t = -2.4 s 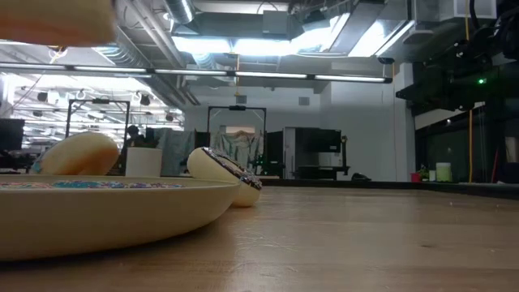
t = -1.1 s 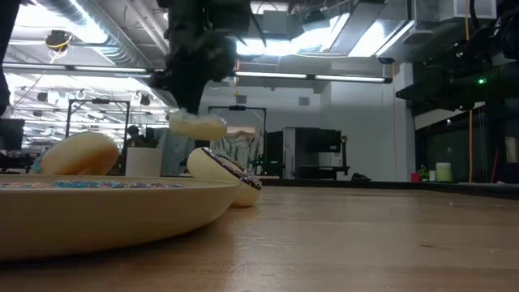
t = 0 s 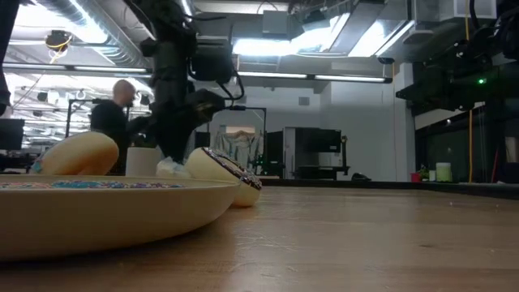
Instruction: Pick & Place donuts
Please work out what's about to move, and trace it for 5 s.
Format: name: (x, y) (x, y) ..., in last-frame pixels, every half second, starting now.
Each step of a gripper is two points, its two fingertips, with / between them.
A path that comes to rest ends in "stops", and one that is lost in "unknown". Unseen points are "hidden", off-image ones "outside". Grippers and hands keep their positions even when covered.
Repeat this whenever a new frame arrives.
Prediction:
left gripper: (170, 164)/(178, 165) (168, 166)/(177, 168) (162, 172)/(176, 170) (145, 155)/(169, 153) (115, 121)/(128, 120) (103, 112)/(117, 112) (96, 111)/(115, 110) (89, 110)/(113, 109) (87, 126)/(114, 126) (87, 144)/(113, 145) (88, 148)/(106, 152)

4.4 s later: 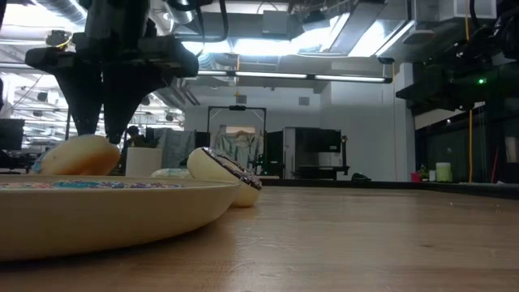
blue-iced donut: (77, 161) (78, 162) (78, 162) (71, 160) (56, 140) (44, 112) (68, 119) (101, 135) (135, 151) (137, 160) (139, 170)
left gripper: (87, 143)/(114, 144) (88, 148)/(107, 152) (91, 148)/(104, 151) (85, 142)/(94, 147) (72, 119)/(80, 124) (55, 90)/(62, 95) (76, 100)/(80, 105) (106, 120)/(108, 125) (137, 140)/(135, 144) (139, 151)/(137, 156) (141, 162)/(139, 167)

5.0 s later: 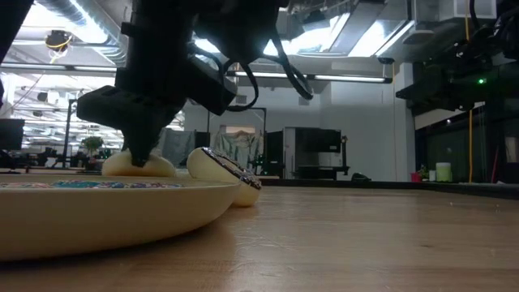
blue-iced donut: (139, 170) (143, 174) (148, 178) (152, 182) stops
left gripper: (141, 162)/(139, 167) (153, 144)/(150, 148) (164, 126)/(161, 128) (179, 104)/(175, 105) (207, 66)/(200, 68) (226, 86)/(231, 87) (245, 107)/(262, 106) (252, 130)/(275, 129) (241, 156)/(263, 158) (236, 170)/(259, 175) (235, 176)/(257, 185)

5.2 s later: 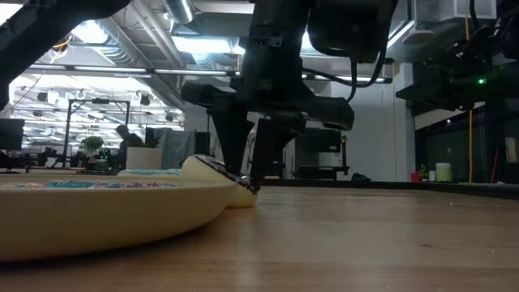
chocolate sprinkled donut: (220, 181) (220, 181) (220, 181) (222, 175) (234, 160) (242, 129) (227, 133) (224, 144) (220, 156) (220, 165) (211, 178)
left gripper: (234, 178)/(255, 191) (236, 179)/(251, 189) (238, 180)/(247, 187) (241, 173)/(249, 178) (253, 157)/(261, 160) (257, 122)/(264, 125) (238, 125)/(245, 127) (233, 136)/(240, 138) (229, 146)/(235, 148) (226, 155)/(233, 157) (205, 171)/(218, 170)

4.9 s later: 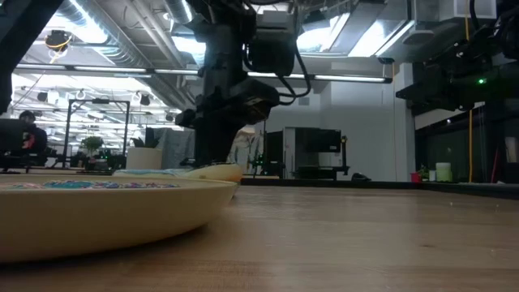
left gripper: (205, 171)/(217, 170) (204, 171)/(219, 170) (203, 170)/(226, 161) (203, 169)/(234, 153) (223, 118)/(246, 104) (217, 82)/(237, 70) (204, 50)/(223, 40) (191, 18)/(208, 10) (172, 54)/(185, 43) (154, 88)/(164, 74) (145, 104)/(153, 94)

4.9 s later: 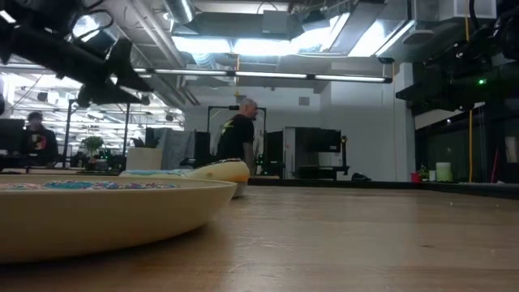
left gripper: (149, 102)/(154, 91) (133, 111)/(149, 101) (136, 108)/(148, 99) (140, 104)/(148, 95) (141, 109)/(149, 102) (141, 108)/(149, 102) (141, 106)/(149, 100) (141, 101)/(147, 93) (140, 96)/(145, 86) stops

